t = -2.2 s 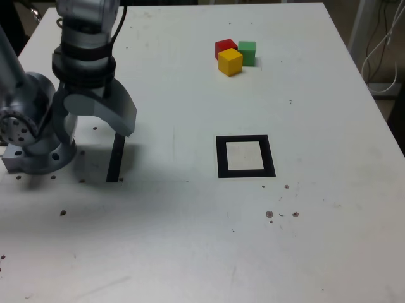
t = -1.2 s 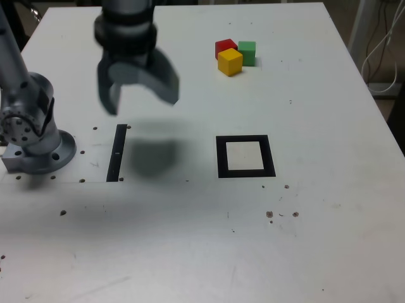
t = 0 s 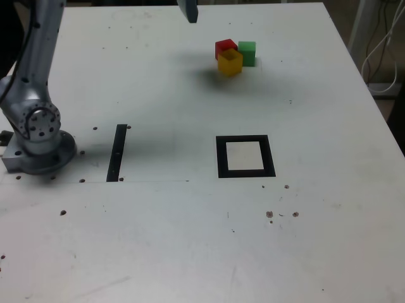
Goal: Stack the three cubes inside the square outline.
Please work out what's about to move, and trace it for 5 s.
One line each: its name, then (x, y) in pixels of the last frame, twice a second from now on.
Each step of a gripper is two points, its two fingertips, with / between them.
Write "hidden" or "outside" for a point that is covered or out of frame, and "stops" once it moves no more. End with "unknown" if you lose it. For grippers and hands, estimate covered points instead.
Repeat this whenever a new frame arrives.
red cube: (226, 51) (226, 51) (226, 51) (226, 51) (226, 51) (227, 51) (231, 51) (229, 36) (240, 57) (248, 91) (237, 129)
green cube: (247, 54) (247, 54) (247, 54) (248, 55) (249, 55) (250, 57) (253, 59) (254, 60) hidden hidden hidden
gripper: (236, 13)/(193, 16) (231, 28)/(194, 30) (231, 45)/(197, 45) (234, 52)/(202, 52) (236, 56)/(206, 55) (234, 60)/(211, 60) (240, 62)/(223, 63) (237, 51)/(222, 52) (251, 48)/(232, 47) (263, 111)/(241, 105) (248, 146)/(226, 141)

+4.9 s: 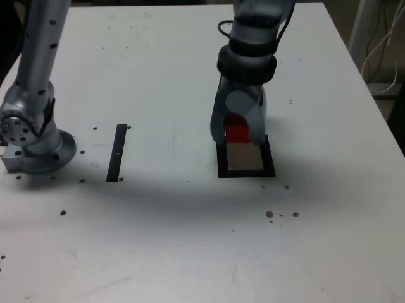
red cube: (237, 128) (236, 137) (242, 144) (244, 148) stops
gripper: (251, 144)/(228, 139) (255, 154)/(232, 149) (265, 161)/(232, 155) (279, 163)/(226, 151) (268, 113)/(214, 100) (240, 52)/(193, 38) (240, 69)/(207, 46) (243, 73)/(213, 51) (243, 81)/(216, 61) (235, 77)/(220, 66) (232, 70)/(225, 65)

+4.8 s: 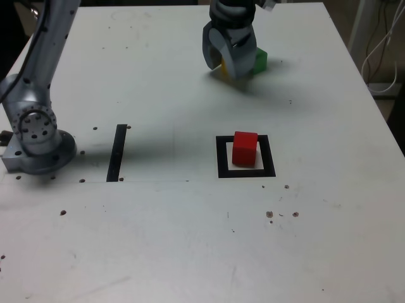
yellow cube: (234, 64) (231, 47) (226, 46) (232, 62) (246, 85) (240, 112) (241, 119) (243, 126) (245, 132) stops
gripper: (233, 76)/(224, 69) (230, 56)/(224, 53) (227, 45)/(222, 44) (227, 76)/(222, 75) (249, 95)/(243, 94) (235, 126)/(228, 125) (236, 137)/(225, 134) (253, 144)/(229, 139) (281, 152)/(230, 141) (279, 142)/(223, 130) (275, 75)/(220, 64)

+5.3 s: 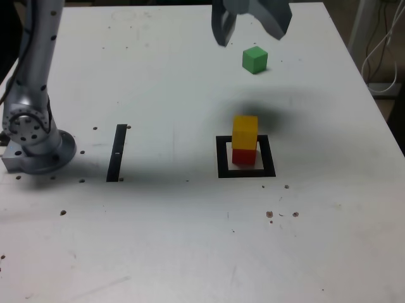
green cube: (255, 60) (255, 60) (255, 60) (255, 60) (253, 59) (249, 47) (240, 46) (229, 49) (238, 79) (246, 110) (246, 114)
gripper: (282, 52)/(231, 39) (270, 52)/(232, 31) (270, 66)/(236, 46) (257, 74)/(239, 63) (246, 70)/(238, 65) (244, 53)/(241, 52) (244, 48)/(240, 46) (222, 61)/(218, 60) (237, 106)/(232, 105) (246, 128)/(239, 127) (245, 129)/(237, 128)

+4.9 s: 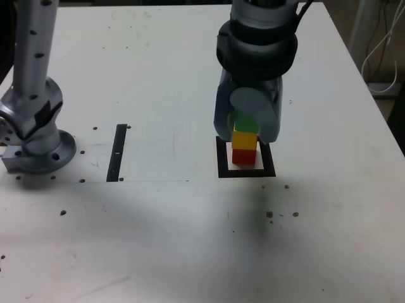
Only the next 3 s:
gripper: (246, 130)/(239, 128) (242, 127)/(235, 125) (254, 131)/(232, 127) (290, 140)/(228, 128) (280, 112)/(215, 102) (210, 90)/(148, 80) (169, 120)/(112, 112)

